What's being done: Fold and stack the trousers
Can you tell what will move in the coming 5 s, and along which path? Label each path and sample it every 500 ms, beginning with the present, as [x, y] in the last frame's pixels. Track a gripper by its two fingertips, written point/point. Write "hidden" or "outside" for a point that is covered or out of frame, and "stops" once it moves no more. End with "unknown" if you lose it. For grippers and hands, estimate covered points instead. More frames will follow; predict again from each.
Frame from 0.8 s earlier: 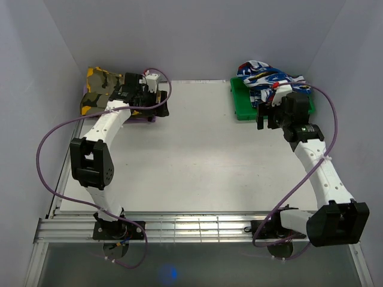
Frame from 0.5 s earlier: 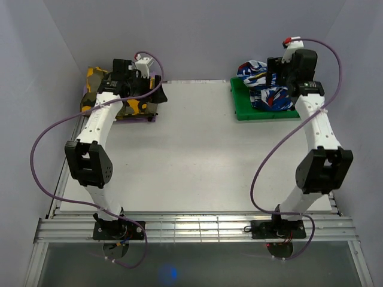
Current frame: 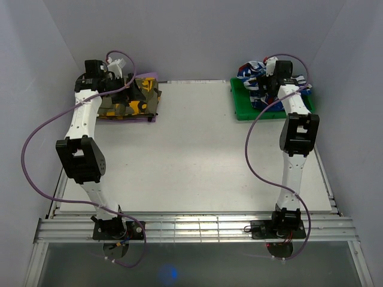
blue, white and red patterned trousers: [271, 85] [272, 85] [276, 67] [256, 76] [211, 118] [207, 120] [211, 128] [208, 130] [195, 136] [188, 145] [187, 154]
robot's left gripper: [132, 101]/[146, 99] [131, 106]/[145, 104] [133, 98]/[146, 96] [124, 92]/[136, 88] [126, 102]/[138, 104] [150, 129]/[159, 137] [174, 123]/[184, 128] [197, 137]/[198, 137] [164, 145]/[164, 145] [137, 162]/[137, 165] [105, 136]/[120, 147]
robot's right gripper: [263, 93]/[279, 88] [274, 89]/[274, 89] [290, 51]/[291, 51] [275, 35]/[275, 34] [200, 102]/[201, 102] [213, 102]/[213, 102] [218, 114]/[218, 114] [220, 114]/[220, 114] [221, 117]/[237, 115] [195, 136]/[207, 129] [205, 170]/[212, 158]

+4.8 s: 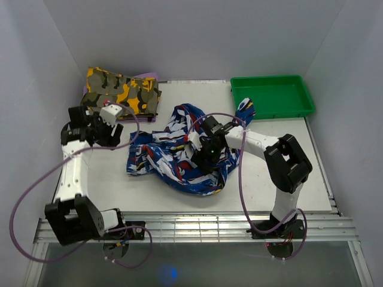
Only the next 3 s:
blue, white and red patterned trousers: [187, 152] [186, 158] [184, 163] [178, 155] [178, 155] [179, 157] [180, 160]
robot's left gripper: [106, 133]/[120, 142] [126, 143]/[137, 143] [141, 134]/[141, 134] [115, 124]/[125, 125] [123, 147]/[133, 148] [127, 162]/[134, 162] [125, 168]/[125, 168]
robot's right gripper: [204, 174]/[210, 160] [220, 179]/[224, 162] [232, 140]/[244, 126] [242, 125]/[257, 117] [235, 109]/[250, 104] [239, 112]/[239, 112] [277, 122]/[277, 122]

